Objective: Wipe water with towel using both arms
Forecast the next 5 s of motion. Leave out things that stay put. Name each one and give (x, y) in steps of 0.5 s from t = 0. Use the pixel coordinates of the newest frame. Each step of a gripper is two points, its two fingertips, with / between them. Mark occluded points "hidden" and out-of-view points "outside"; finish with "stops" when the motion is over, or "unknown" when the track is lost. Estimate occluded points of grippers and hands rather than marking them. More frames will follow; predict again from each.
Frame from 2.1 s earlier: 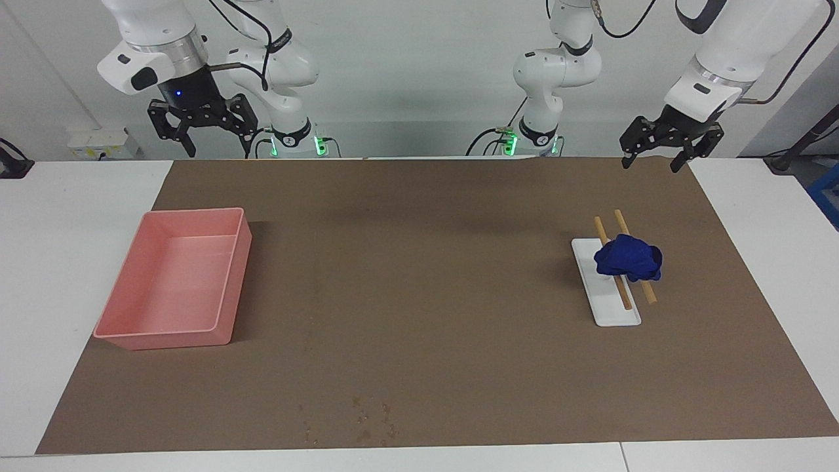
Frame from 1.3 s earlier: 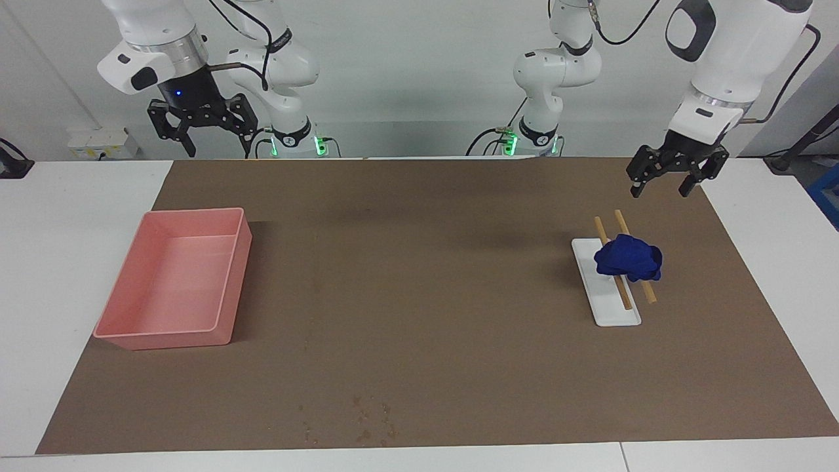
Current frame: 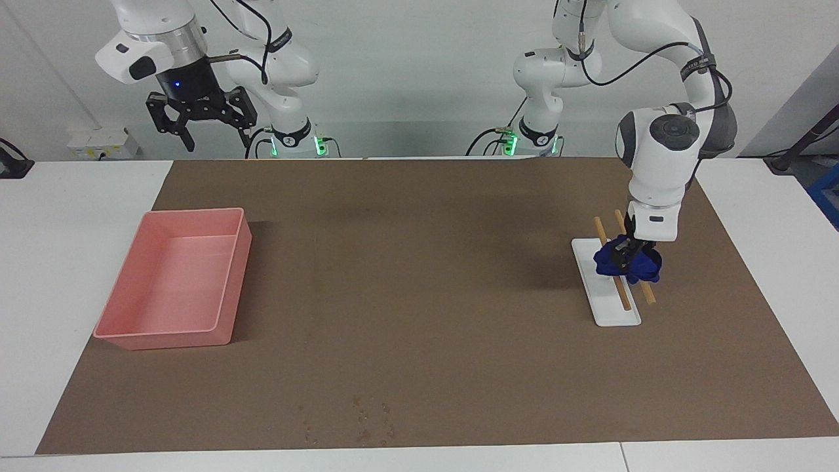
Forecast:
blue towel: (628, 260) (625, 258) (589, 236) (545, 202) (485, 178) (450, 170) (442, 160) (438, 157) (437, 159) (417, 167) (384, 184)
robot's left gripper: (625, 270)/(646, 256) (631, 261)/(637, 257) (606, 234)/(608, 230) (563, 204)/(561, 198) (500, 180)/(500, 174) (455, 172)/(456, 166) (450, 159)/(450, 153) (443, 155)/(444, 150) (443, 155)/(443, 149) (449, 162)/(452, 146) (516, 195)/(518, 171)
robot's right gripper: (194, 148)/(246, 144) (207, 148)/(258, 142) (239, 148)/(287, 134) (303, 164)/(344, 142) (380, 162)/(404, 136) (412, 159)/(424, 135) (418, 171)/(430, 148) (430, 178)/(441, 157) (435, 173)/(437, 169) (429, 175)/(431, 170) (373, 201)/(376, 197)

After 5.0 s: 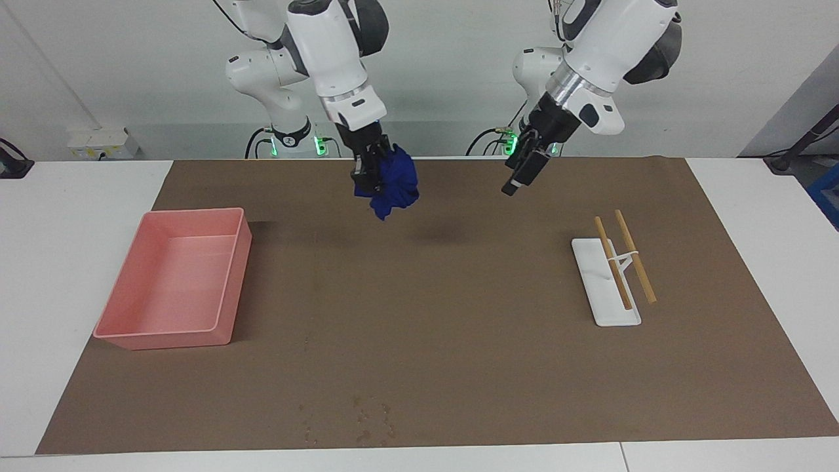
blue towel: (389, 181) (323, 221) (319, 263) (322, 278) (322, 285) (320, 285) (324, 287) (324, 287) (332, 278) (335, 267) (327, 254)
robot's left gripper: (509, 193)/(511, 169) (565, 204)/(591, 192) (588, 186)/(631, 183) (588, 183)/(631, 181) (588, 183)/(631, 181) (588, 183)/(631, 181) (588, 183)/(630, 181) (587, 183)/(630, 181) (590, 181)/(633, 181) (604, 183)/(646, 181) (604, 183)/(646, 181)
robot's right gripper: (383, 197)/(385, 192) (315, 235)/(319, 230) (311, 277)/(314, 272) (315, 292)/(318, 287) (308, 298)/(312, 293) (312, 294)/(316, 289) (318, 299)/(321, 296) (319, 301)/(321, 300) (329, 296)/(330, 295) (332, 279)/(333, 277) (323, 264)/(324, 263)

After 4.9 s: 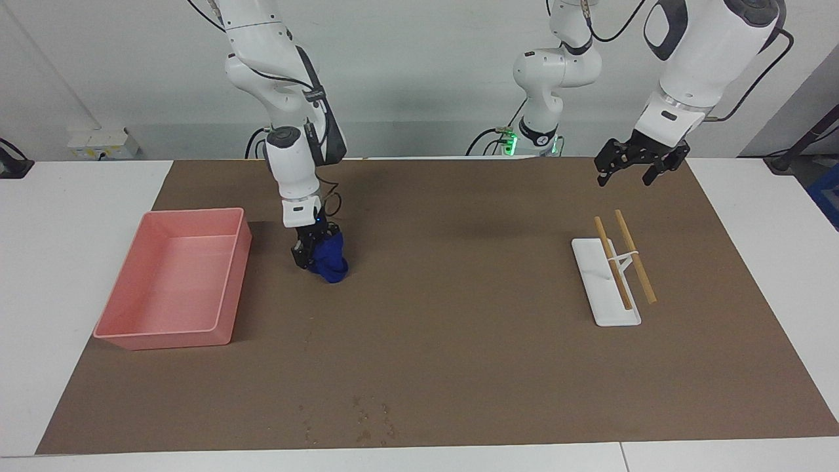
blue towel: (328, 256) (325, 249) (323, 245) (325, 237) (330, 228) (327, 247) (313, 271) (292, 262) (263, 231) (226, 217) (170, 236)
robot's right gripper: (323, 266)/(325, 265) (321, 259)/(322, 258) (316, 251)/(317, 250) (320, 240)/(321, 240) (328, 227)/(329, 226) (329, 254)/(330, 253) (301, 289)/(302, 288) (290, 278)/(291, 277) (260, 235)/(262, 234) (220, 223)/(222, 222) (163, 240)/(165, 239)

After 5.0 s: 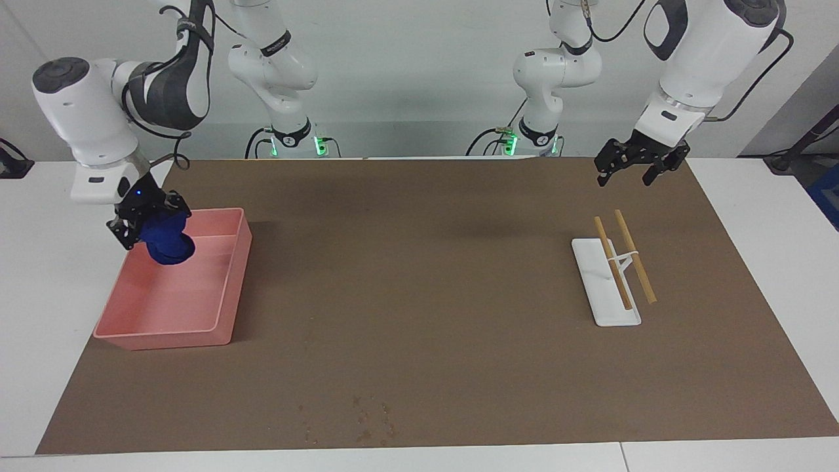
blue towel: (166, 237) (181, 265) (192, 282) (199, 291) stops
robot's right gripper: (163, 242)/(165, 241) (176, 270)/(180, 267) (161, 275)/(191, 257) (168, 254)/(209, 231) (221, 218)/(268, 202) (219, 179)/(268, 167) (218, 167)/(267, 157) (220, 166)/(269, 157) (206, 170)/(256, 163) stops

